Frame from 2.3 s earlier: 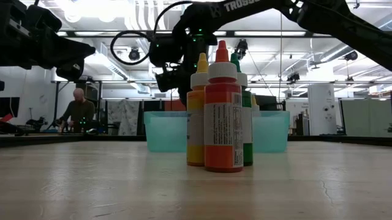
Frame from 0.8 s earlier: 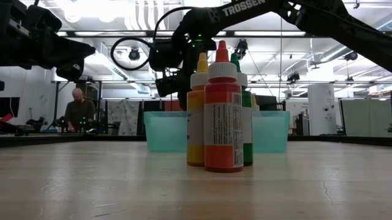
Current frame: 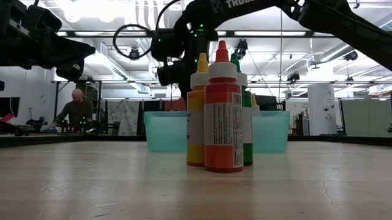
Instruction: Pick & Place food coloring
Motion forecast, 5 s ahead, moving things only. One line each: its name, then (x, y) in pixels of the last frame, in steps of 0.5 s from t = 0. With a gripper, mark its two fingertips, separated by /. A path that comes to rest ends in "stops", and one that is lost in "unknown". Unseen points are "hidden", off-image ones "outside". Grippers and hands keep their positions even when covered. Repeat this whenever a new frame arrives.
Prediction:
robot's right gripper: (190, 123)/(190, 124) (194, 91)/(194, 93) (203, 83)/(205, 86) (213, 92)/(216, 94) (221, 95)/(227, 97) (229, 100)/(235, 101) (234, 97)/(240, 98) (232, 111)/(239, 112) (232, 123)/(240, 123) (232, 129)/(239, 129) (231, 130)/(238, 130)

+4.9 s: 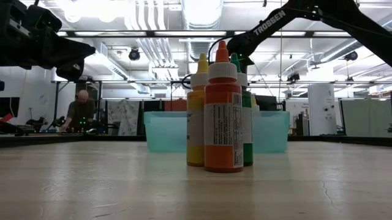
robot's right gripper: (231, 129)/(238, 130) (231, 130)/(238, 130) (232, 133)/(238, 133) (232, 134)/(236, 134) (231, 129)/(233, 130) (221, 99)/(223, 100) (215, 89)/(217, 89) (209, 82)/(210, 84) (208, 76)/(208, 77) (210, 94)/(210, 95) (208, 119)/(207, 120)

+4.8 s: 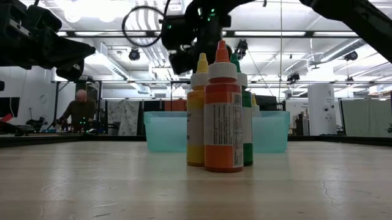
robot's right gripper: (208, 110)/(207, 111) (205, 123)/(206, 123) (205, 128)/(205, 128) (204, 133)/(204, 133) (203, 133)/(204, 133) (204, 126)/(205, 127) (200, 98)/(202, 100) (205, 99)/(209, 101) (211, 106)/(218, 108) (214, 112)/(221, 114) (215, 113)/(225, 115)

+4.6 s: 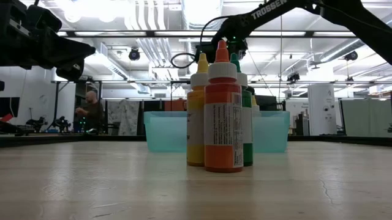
robot's right gripper: (215, 112)/(223, 114) (217, 115)/(227, 117) (209, 109)/(220, 112) (207, 114)/(218, 117) (212, 127)/(223, 128) (211, 133)/(222, 135) (215, 133)/(225, 134) (216, 133)/(226, 134) (219, 133)/(223, 134) (218, 124)/(220, 125) (214, 97)/(216, 98)

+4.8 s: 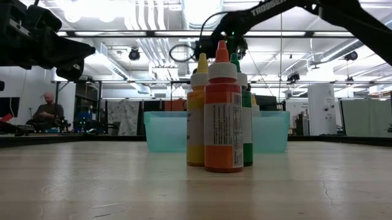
robot's right gripper: (216, 108)/(219, 109) (210, 89)/(211, 90) (210, 84)/(210, 85) (223, 98)/(223, 99) (222, 121)/(222, 121) (222, 131)/(223, 131) (217, 132)/(218, 132) (217, 133)/(218, 133) (212, 127)/(214, 127) (191, 86)/(193, 88) (198, 93)/(203, 95)

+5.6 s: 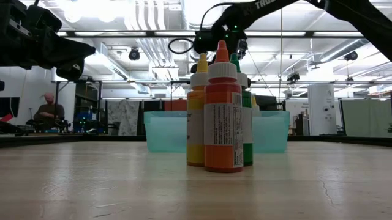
robot's right gripper: (212, 103)/(220, 104) (207, 110)/(219, 112) (204, 114)/(216, 116) (212, 124)/(224, 126) (212, 127)/(224, 129) (212, 131)/(224, 132) (210, 132)/(222, 134) (210, 134)/(220, 136) (212, 134)/(216, 135) (209, 124)/(212, 125) (212, 95)/(214, 96)

